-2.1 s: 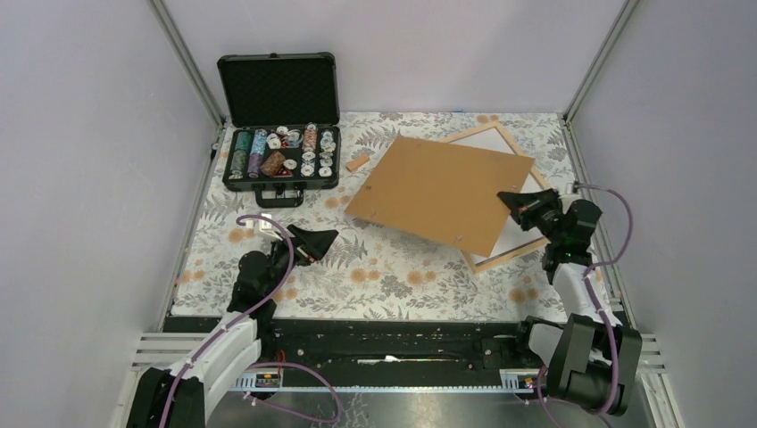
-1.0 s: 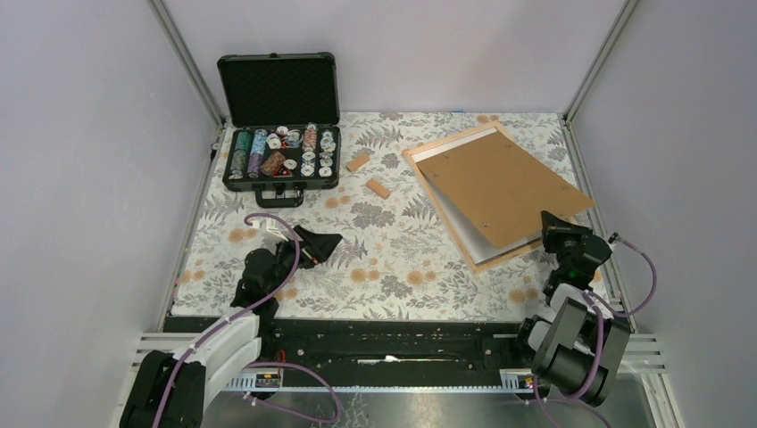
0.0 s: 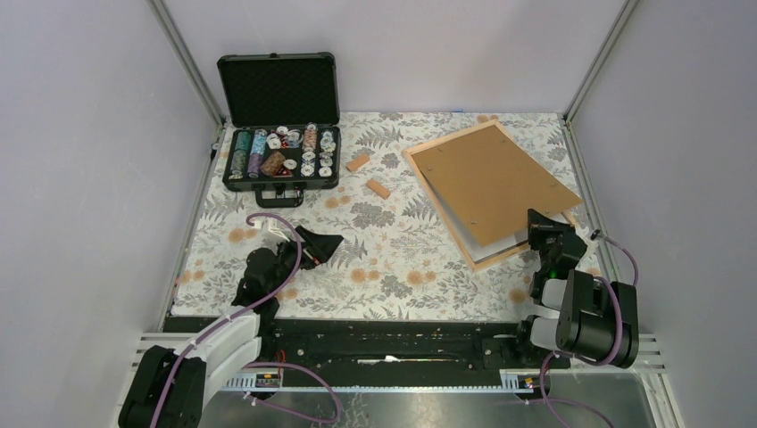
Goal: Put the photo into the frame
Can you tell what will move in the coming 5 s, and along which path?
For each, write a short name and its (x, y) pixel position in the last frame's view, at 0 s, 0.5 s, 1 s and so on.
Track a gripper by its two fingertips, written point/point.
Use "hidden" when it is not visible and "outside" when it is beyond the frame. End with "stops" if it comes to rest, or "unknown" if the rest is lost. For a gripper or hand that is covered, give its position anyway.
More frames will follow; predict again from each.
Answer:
brown backing board: (494, 184) (487, 191) (487, 192) (487, 192) (487, 192) (487, 192) (487, 192) (487, 192) (484, 195) (461, 216) (455, 222)
wooden picture frame: (487, 192) (487, 192) (487, 192) (487, 192) (487, 192) (487, 192) (487, 192) (487, 192) (484, 195) (461, 216) (455, 222)
robot's left gripper: (325, 242)/(341, 236) (325, 241)/(341, 235) (325, 241)/(341, 236) (326, 245)/(342, 238) (326, 245)/(342, 238) (326, 245)/(343, 238) (326, 250)/(343, 242) (327, 250)/(344, 242) (327, 250)/(344, 243) (332, 249)/(350, 242) (353, 256)/(370, 250)
robot's right gripper: (531, 210)/(531, 210) (522, 215)/(528, 235) (514, 219)/(534, 243) (495, 228)/(519, 248) (496, 226)/(518, 247) (499, 218)/(516, 239) (457, 214)/(483, 222) (443, 234)/(471, 233) (447, 242)/(478, 243) (395, 283)/(421, 280) (389, 251)/(415, 246)

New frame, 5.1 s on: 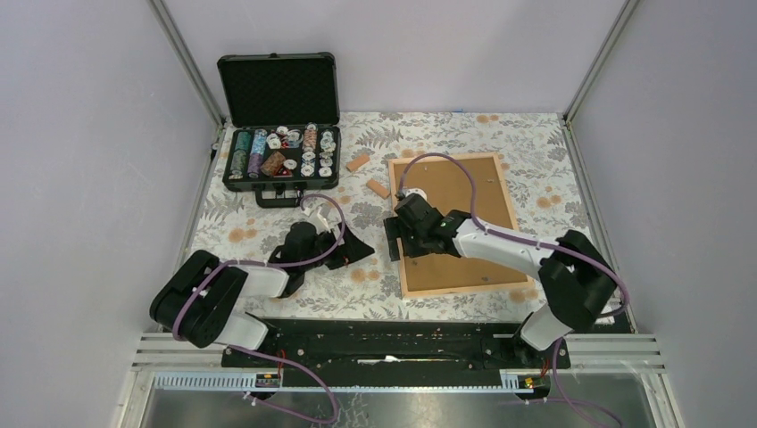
robot's right gripper: (392, 254)/(418, 248) (395, 262)/(416, 255) (394, 264)/(411, 260) (392, 264)/(411, 261) (400, 265)/(404, 264) (393, 255)/(418, 254) (399, 196)/(427, 198) (389, 183)/(412, 191) (386, 179)/(406, 185) (391, 181)/(399, 183) (391, 183)/(395, 183)

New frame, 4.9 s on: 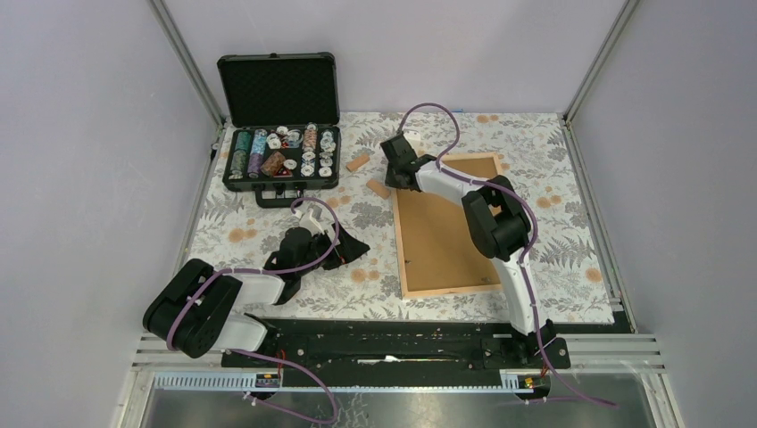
brown backing board: (455, 222) (455, 226) (455, 227) (455, 229) (456, 230) (460, 231) (478, 231) (483, 233) (483, 234) (487, 238) (464, 251)
wooden picture frame: (455, 222) (455, 226) (455, 227) (455, 229) (456, 230) (460, 231) (478, 231) (483, 233) (483, 234) (487, 238) (464, 251)
robot's left gripper: (349, 253)/(368, 246) (349, 253)/(368, 246) (350, 253)/(368, 246) (350, 252)/(369, 245) (363, 255)/(385, 253) (394, 247)/(411, 242) (415, 231)/(429, 223) (412, 193)/(423, 181) (363, 196)/(378, 188) (333, 230)/(353, 225) (332, 245)/(353, 238)
robot's right gripper: (392, 183)/(396, 183) (387, 187)/(396, 188) (391, 190)/(395, 190) (391, 192)/(392, 192) (401, 202)/(432, 198) (433, 268)/(462, 267) (417, 291)/(441, 290) (383, 263)/(411, 262) (415, 283)/(436, 273) (421, 284)/(426, 281) (377, 222)/(378, 222)

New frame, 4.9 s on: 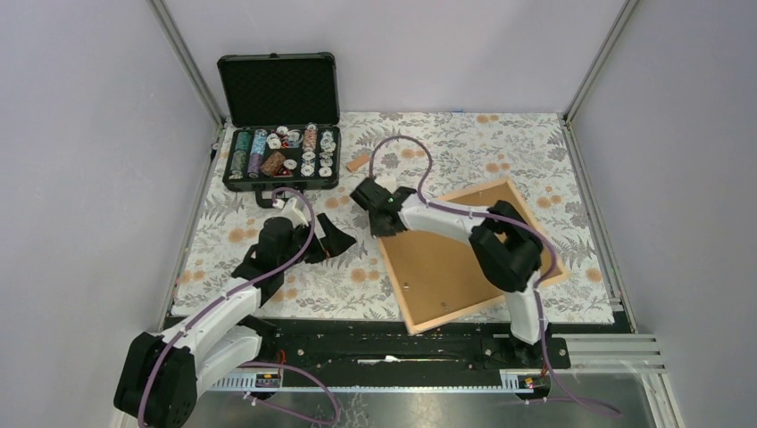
robot's left gripper: (331, 246)/(353, 239) (340, 251)/(360, 243) (368, 245)/(383, 240) (373, 238)/(383, 231) stops
robot's right gripper: (384, 232)/(384, 232) (383, 211)/(408, 212) (385, 291)/(405, 289) (375, 278)/(392, 277) (383, 281)/(407, 280) (378, 275)/(394, 273) (381, 273)/(382, 273) (375, 281)/(391, 275) (379, 279)/(383, 277) (371, 283)/(398, 267) (404, 307)/(413, 288)

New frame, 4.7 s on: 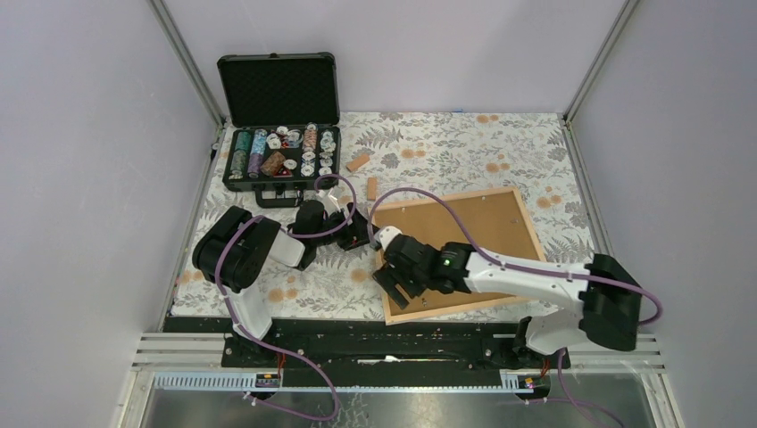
brown backing board: (457, 252) (457, 252) (458, 251) (487, 248) (481, 237) (469, 238) stops
wooden picture frame: (457, 252) (457, 252) (458, 251) (487, 248) (481, 237) (469, 238) stops
robot's left gripper: (372, 239)/(383, 231) (366, 245)/(380, 237) (350, 246)/(364, 237) (345, 247)/(358, 236) (346, 245)/(358, 235) (355, 237)/(367, 226) stops
robot's right gripper: (395, 297)/(415, 274) (404, 319)/(411, 298) (401, 318)/(404, 309) (405, 269)/(405, 269) (396, 212)/(396, 212) (375, 200)/(403, 196) (390, 222)/(409, 204) (389, 227)/(404, 210) (393, 221)/(401, 215) (385, 224)/(405, 217) (387, 220)/(409, 212)

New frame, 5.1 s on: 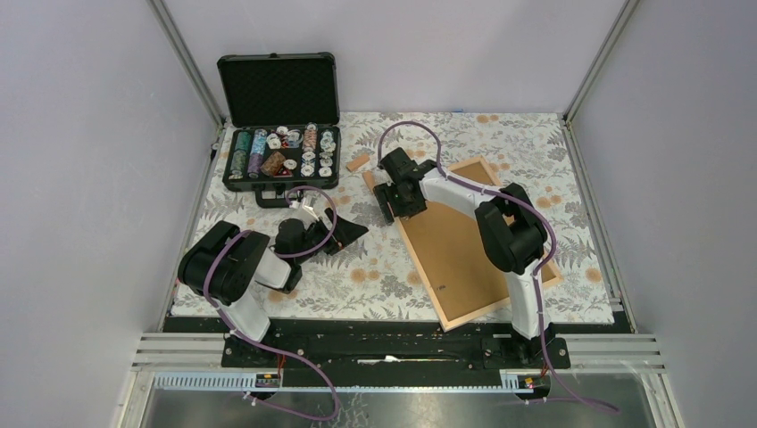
brown backing board: (468, 239) (468, 239) (468, 239) (467, 239) (466, 239) (466, 239) (471, 238) (475, 227) (474, 219) stops
wooden picture frame: (468, 239) (468, 239) (468, 239) (467, 239) (466, 239) (466, 239) (471, 238) (475, 227) (474, 219) stops
robot's right gripper: (388, 223)/(409, 215) (392, 222)/(406, 217) (396, 220)/(398, 220) (385, 214)/(411, 208) (397, 259)/(422, 249) (409, 265)/(418, 262) (418, 258)/(418, 258) (413, 212)/(413, 212) (408, 209)/(439, 210) (398, 221)/(425, 216) (397, 227)/(418, 228)

